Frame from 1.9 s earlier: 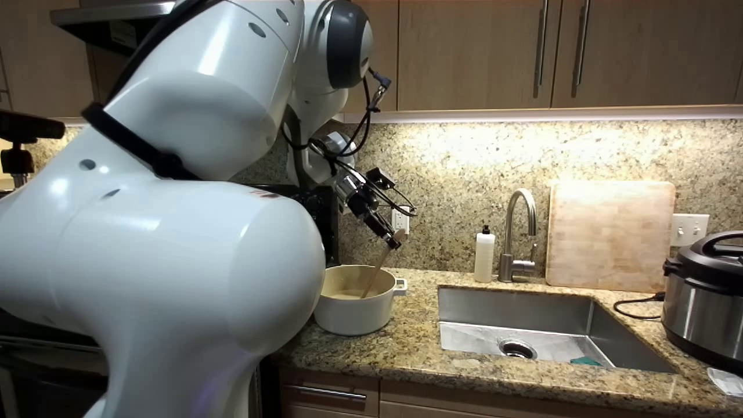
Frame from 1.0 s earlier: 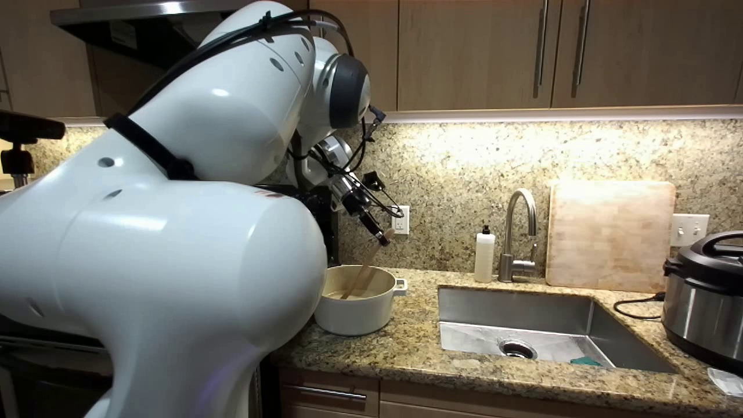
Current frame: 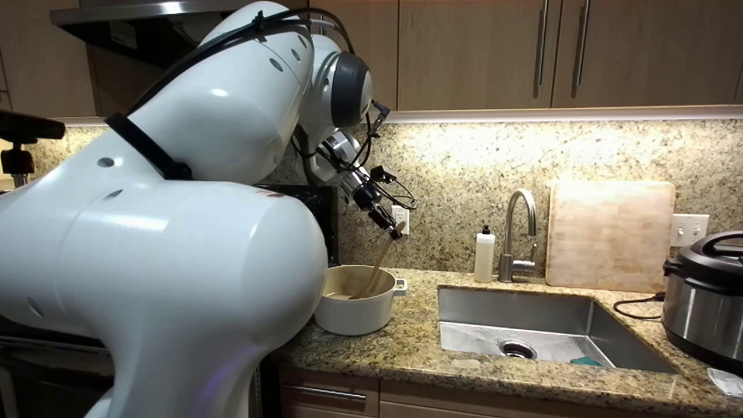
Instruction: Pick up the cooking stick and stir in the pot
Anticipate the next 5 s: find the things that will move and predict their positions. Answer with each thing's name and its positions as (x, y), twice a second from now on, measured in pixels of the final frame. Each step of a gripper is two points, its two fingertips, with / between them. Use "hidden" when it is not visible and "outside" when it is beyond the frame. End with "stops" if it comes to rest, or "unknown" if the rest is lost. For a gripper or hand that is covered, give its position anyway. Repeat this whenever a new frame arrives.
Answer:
wooden cooking spoon: (377, 266) (366, 270) (360, 269) (366, 265) (380, 269) (383, 273) (377, 272) (360, 277) (361, 273) (371, 271) (381, 269)
gripper: (400, 238)/(398, 238) (389, 245)/(388, 244) (382, 246)/(381, 245) (390, 237)/(389, 238) (406, 241)/(403, 242) (409, 242)/(405, 243) (400, 245)/(395, 245) (386, 252)/(383, 252) (390, 249)/(387, 249) (401, 249)/(398, 250) (404, 238)/(400, 240)

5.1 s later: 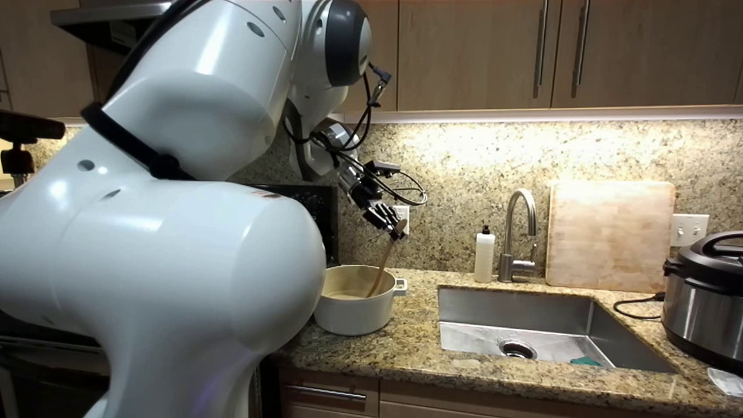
wooden cooking spoon: (382, 268) (372, 271) (360, 278) (364, 286) (368, 291) (369, 293) stops
gripper: (403, 237)/(399, 239) (396, 241)/(392, 241) (388, 251)/(386, 251) (398, 264)/(395, 264) (407, 271)/(403, 271) (407, 275)/(403, 276) (406, 278)/(401, 279) (408, 279)/(397, 279) (415, 270)/(411, 273) (441, 271)/(451, 279) (462, 274)/(490, 282)

